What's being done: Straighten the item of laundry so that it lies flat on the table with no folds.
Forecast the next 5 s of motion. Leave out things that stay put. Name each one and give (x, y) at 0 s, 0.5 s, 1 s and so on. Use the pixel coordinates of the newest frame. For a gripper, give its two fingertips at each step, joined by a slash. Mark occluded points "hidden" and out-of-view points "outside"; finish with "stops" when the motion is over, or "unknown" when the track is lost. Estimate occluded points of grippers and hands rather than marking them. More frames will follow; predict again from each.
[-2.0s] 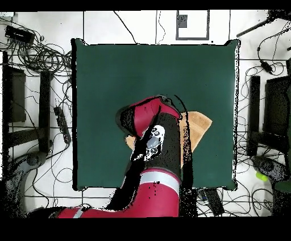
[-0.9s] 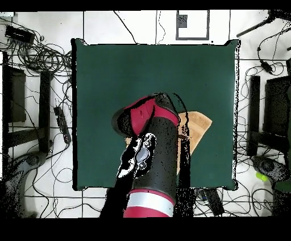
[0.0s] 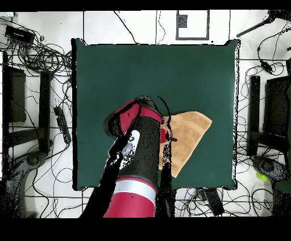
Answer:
gripper: (168, 140)/(175, 140) (162, 141)/(169, 140) (152, 141)/(159, 141) (144, 140)/(150, 140) (141, 138)/(147, 138) (138, 136)/(145, 136) (133, 136)/(139, 136) (126, 135)/(133, 135) (125, 130)/(132, 131) (127, 129)/(134, 129) (133, 130)/(139, 130)

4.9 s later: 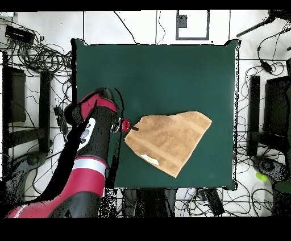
gripper: (132, 130)/(138, 130) (136, 130)/(142, 130) (140, 131)/(146, 131) (139, 131)/(145, 131) (139, 130)/(145, 130) (142, 126)/(148, 126) (146, 124)/(152, 124) (149, 121)/(155, 121) (152, 120)/(158, 120) (154, 119)/(161, 119) (157, 119)/(163, 119)

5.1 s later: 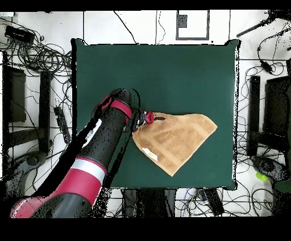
tan towel: (172, 137) (172, 137) (172, 137) (173, 135) (173, 134) (173, 133) stops
gripper: (157, 119)/(163, 119) (158, 118)/(164, 118) (162, 117)/(168, 117) (164, 112)/(170, 111) (167, 109)/(173, 109) (168, 108)/(174, 108) (170, 108)/(176, 108) (173, 107)/(179, 106) (174, 102)/(181, 101) (177, 100)/(183, 99) (173, 93)/(180, 92)

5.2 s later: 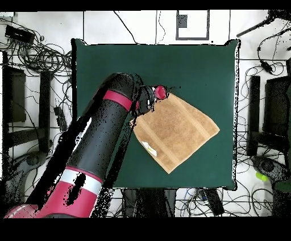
gripper: (170, 89)/(177, 88) (164, 83)/(170, 81) (163, 84)/(168, 82) (161, 86)/(167, 84) (160, 87)/(166, 86) (164, 89)/(170, 87) (168, 90)/(174, 89) (166, 93)/(173, 93) (164, 94)/(171, 95) (163, 94)/(170, 94) (164, 96)/(171, 97)

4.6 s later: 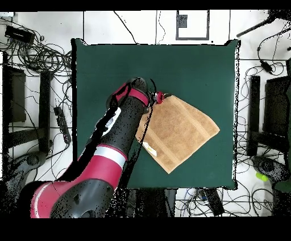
tan towel: (173, 131) (173, 131) (173, 131) (173, 131) (174, 132) (175, 132) (176, 132) (178, 131) (180, 120) (181, 112) (181, 107)
gripper: (163, 94)/(170, 94) (164, 98)/(171, 98) (167, 104)/(174, 105) (169, 108)/(176, 108) (175, 106)/(180, 106) (179, 107)/(183, 106) (182, 108)/(187, 107) (185, 105)/(189, 103) (188, 97)/(191, 96) (186, 89)/(189, 88) (187, 86)/(191, 86)

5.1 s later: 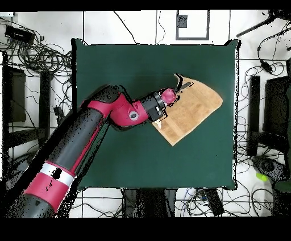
tan towel: (181, 106) (177, 95) (177, 96) (177, 96) (177, 94) (176, 93) (176, 93) (176, 93) (176, 92) stops
gripper: (188, 85)/(191, 84) (181, 74)/(185, 76) (180, 81)/(186, 86) (176, 79)/(183, 83) (168, 76)/(175, 80) (166, 75)/(173, 80) (166, 74)/(173, 79) (165, 71)/(172, 75) (167, 65)/(175, 70) (174, 56)/(181, 60) (169, 47)/(177, 50)

